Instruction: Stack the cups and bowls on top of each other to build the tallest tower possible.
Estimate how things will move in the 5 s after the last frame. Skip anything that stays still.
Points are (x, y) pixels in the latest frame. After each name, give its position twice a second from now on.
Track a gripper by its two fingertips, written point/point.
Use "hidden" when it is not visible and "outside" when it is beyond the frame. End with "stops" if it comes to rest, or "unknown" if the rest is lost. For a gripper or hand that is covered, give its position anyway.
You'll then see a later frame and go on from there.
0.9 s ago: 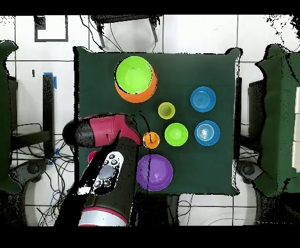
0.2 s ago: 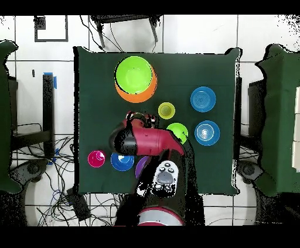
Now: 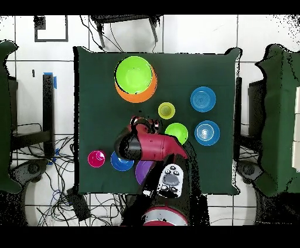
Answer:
purple bowl: (154, 173) (154, 173) (154, 173) (154, 173) (154, 173) (154, 173) (154, 173) (154, 173) (157, 174) (161, 175) (165, 176)
gripper: (146, 114)/(155, 117) (146, 136)/(154, 138) (146, 144)/(154, 147) (151, 147)/(159, 150) (150, 153)/(158, 156) (145, 162)/(153, 165) (141, 165)/(149, 168) (134, 160)/(143, 162) (136, 164)/(145, 166) (145, 169)/(153, 170) (145, 169)/(153, 171)

